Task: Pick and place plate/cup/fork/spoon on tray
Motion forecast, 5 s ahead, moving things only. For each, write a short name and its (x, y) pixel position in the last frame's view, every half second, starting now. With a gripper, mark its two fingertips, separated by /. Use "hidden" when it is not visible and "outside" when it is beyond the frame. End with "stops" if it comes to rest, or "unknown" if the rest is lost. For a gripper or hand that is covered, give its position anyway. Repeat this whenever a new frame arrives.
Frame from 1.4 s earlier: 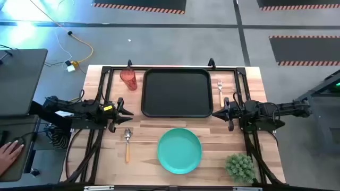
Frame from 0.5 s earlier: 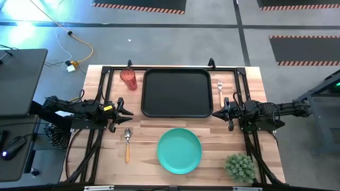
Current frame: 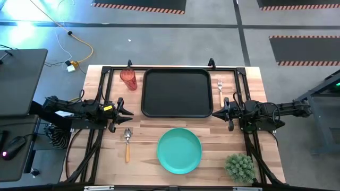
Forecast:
robot's left gripper: (134, 115)/(133, 119) (134, 115)/(133, 119) (134, 114)/(133, 118) (134, 114)/(133, 118) (134, 115)/(133, 117) (133, 111)/(132, 114) (133, 109)/(132, 112) (129, 105)/(128, 108) (132, 101)/(131, 105) (144, 103)/(145, 107) (155, 111)/(156, 116)

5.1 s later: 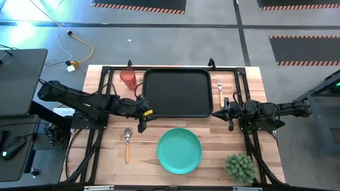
teal plate: (180, 151) (180, 151) (180, 151) (180, 151) (180, 151) (178, 150) (179, 150) (181, 150) (184, 121) (183, 98) (177, 93)
robot's left gripper: (157, 113)/(158, 118) (161, 119)/(162, 124) (162, 124)/(164, 129) (164, 127)/(165, 132) (164, 129)/(166, 133) (165, 132)/(167, 136) (167, 134)/(167, 134) (171, 131)/(171, 131) (172, 108)/(172, 108) (165, 90)/(165, 90) (159, 86)/(159, 86)

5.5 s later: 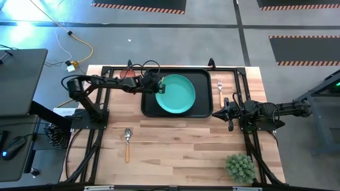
robot's left gripper: (159, 87)/(159, 87) (159, 86)/(159, 86) (159, 84)/(160, 84) (157, 85)/(158, 85) (162, 82)/(163, 82) (167, 86)/(168, 86) (166, 96)/(166, 97) (164, 108)/(164, 109) (160, 115)/(160, 116) (156, 115)/(157, 117) (156, 113)/(157, 114)
robot's right gripper: (212, 115)/(212, 115) (212, 115)/(212, 115) (212, 115)/(212, 115) (212, 115)/(212, 115) (212, 115)/(212, 115) (212, 110)/(212, 110) (214, 101)/(214, 101) (226, 88)/(226, 88) (235, 77)/(235, 77) (242, 72)/(242, 72) (235, 86)/(235, 86)

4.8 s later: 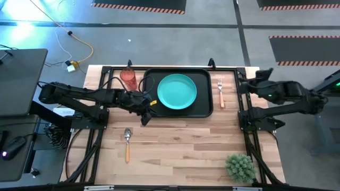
fork with wooden handle: (221, 93) (221, 93) (221, 93) (221, 93) (221, 93) (221, 93) (221, 93) (221, 93) (221, 94) (219, 89) (213, 85)
robot's left gripper: (156, 113)/(157, 114) (156, 113)/(157, 114) (156, 113)/(157, 115) (156, 113)/(157, 115) (156, 113)/(157, 115) (156, 113)/(157, 115) (156, 113)/(157, 115) (156, 113)/(157, 114) (156, 113)/(157, 114) (156, 111)/(157, 113) (156, 105)/(157, 107)
robot's right gripper: (238, 79)/(238, 79) (231, 92)/(231, 92) (227, 93)/(227, 93) (225, 92)/(229, 91) (223, 88)/(228, 87) (220, 88)/(224, 87) (219, 95)/(223, 95) (219, 97)/(223, 96) (220, 97)/(221, 97) (217, 89)/(218, 90) (211, 84)/(212, 84)

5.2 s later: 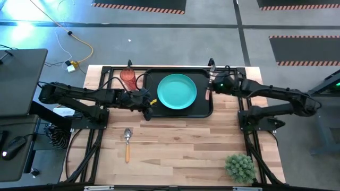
fork with wooden handle: (210, 83) (202, 89) (201, 92) (200, 96) stops
robot's left gripper: (156, 105)/(157, 107) (156, 105)/(157, 107) (156, 105)/(157, 107) (156, 105)/(157, 107) (156, 105)/(157, 107) (156, 105)/(157, 107) (156, 105)/(157, 107) (156, 105)/(157, 107) (156, 105)/(157, 107) (152, 113)/(153, 114) (139, 125)/(140, 126)
robot's right gripper: (208, 85)/(209, 85) (201, 92)/(202, 92) (200, 94)/(201, 94) (199, 98)/(200, 98) (199, 97)/(200, 97) (198, 96)/(200, 96) (199, 97)/(202, 97) (200, 95)/(203, 94) (204, 95)/(207, 94) stops

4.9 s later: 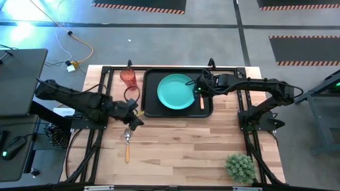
spoon with wooden handle: (127, 145) (127, 145) (127, 145) (127, 145) (127, 145) (127, 145) (127, 145) hidden hidden hidden (155, 142)
robot's left gripper: (142, 123)/(143, 124) (127, 134)/(129, 135) (123, 141)/(125, 141) (122, 144)/(124, 144) (122, 144)/(124, 144) (123, 143)/(125, 143) (122, 143)/(127, 144) (124, 146)/(129, 146) (124, 147)/(128, 147) (126, 147)/(127, 147) (147, 146)/(148, 146)
robot's right gripper: (204, 92)/(207, 92) (203, 95)/(206, 94) (203, 95)/(206, 94) (203, 95)/(206, 93) (202, 95)/(205, 93) (202, 95)/(205, 93) (201, 95)/(204, 93) (201, 95)/(203, 93) (200, 95)/(203, 93) (200, 95)/(202, 93) (199, 98)/(202, 96)

